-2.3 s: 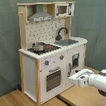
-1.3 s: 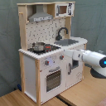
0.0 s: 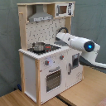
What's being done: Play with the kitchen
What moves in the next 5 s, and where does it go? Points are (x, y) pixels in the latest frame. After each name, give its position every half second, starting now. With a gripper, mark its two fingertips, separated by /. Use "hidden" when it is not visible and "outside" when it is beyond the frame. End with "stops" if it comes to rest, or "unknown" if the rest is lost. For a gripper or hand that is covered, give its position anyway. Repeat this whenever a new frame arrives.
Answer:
gripper: (60, 38)/(67, 42) (57, 35)/(64, 41) (54, 34)/(61, 40) (52, 35)/(59, 41) (51, 36)/(58, 42) (49, 37)/(57, 44) (48, 39)/(56, 45) (48, 40)/(56, 45) (47, 40)/(55, 45) (45, 42)/(53, 46) (43, 42)/(51, 46)

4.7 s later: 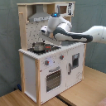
small steel pot: (39, 47) (39, 47) (39, 47) (39, 47) (39, 47) (39, 47) (39, 47) (43, 44) (47, 42) (51, 40) (55, 39)
gripper: (44, 42)/(52, 46) (42, 42)/(50, 46) (41, 43)/(49, 46) (40, 43)/(48, 47) (40, 46)/(48, 48) (43, 48)/(47, 49) (45, 48)/(45, 48) (49, 45)/(49, 45) (53, 41)/(53, 41) (58, 39)/(58, 39) (61, 39)/(61, 39)

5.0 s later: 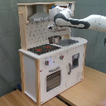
small steel pot: (55, 39) (57, 40) (59, 40) (61, 40) (62, 41) (64, 41) (65, 41) (66, 40) (66, 40) (67, 40) (67, 41)
gripper: (61, 39)/(61, 39) (63, 39)/(63, 39) (64, 39)/(64, 39) (66, 40)/(66, 40) (68, 40)/(68, 40) (69, 40)/(69, 40) (70, 40)/(70, 40) (71, 40)/(71, 40) (72, 40)/(72, 40) (72, 41)/(72, 41) (72, 42)/(72, 42)

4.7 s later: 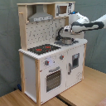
small steel pot: (67, 41) (66, 41) (66, 42) (65, 43) (65, 44) stops
gripper: (72, 41)/(72, 41) (71, 43)/(71, 43) (70, 44)/(70, 44) (67, 44)/(72, 44) (64, 43)/(71, 44) (64, 40)/(71, 42) (63, 37)/(71, 38) (62, 35)/(70, 36) (61, 34)/(69, 35) (61, 32)/(70, 33) (61, 31)/(70, 31)

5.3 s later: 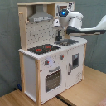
gripper: (61, 29)/(70, 30) (59, 28)/(68, 28) (55, 26)/(65, 26) (52, 25)/(61, 25) (51, 25)/(60, 25) (51, 24)/(59, 24) (52, 22)/(61, 22) (55, 21)/(63, 21) (57, 20)/(65, 20) (60, 20)/(67, 20) (62, 19)/(69, 19)

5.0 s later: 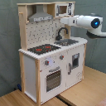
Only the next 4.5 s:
gripper: (62, 19)/(69, 19) (64, 19)/(71, 19) (65, 17)/(71, 17) (63, 16)/(70, 15) (62, 15)/(68, 14) (60, 14)/(67, 13) (58, 14)/(65, 14) (56, 14)/(63, 13) (56, 13)/(62, 13) (59, 13)/(59, 13)

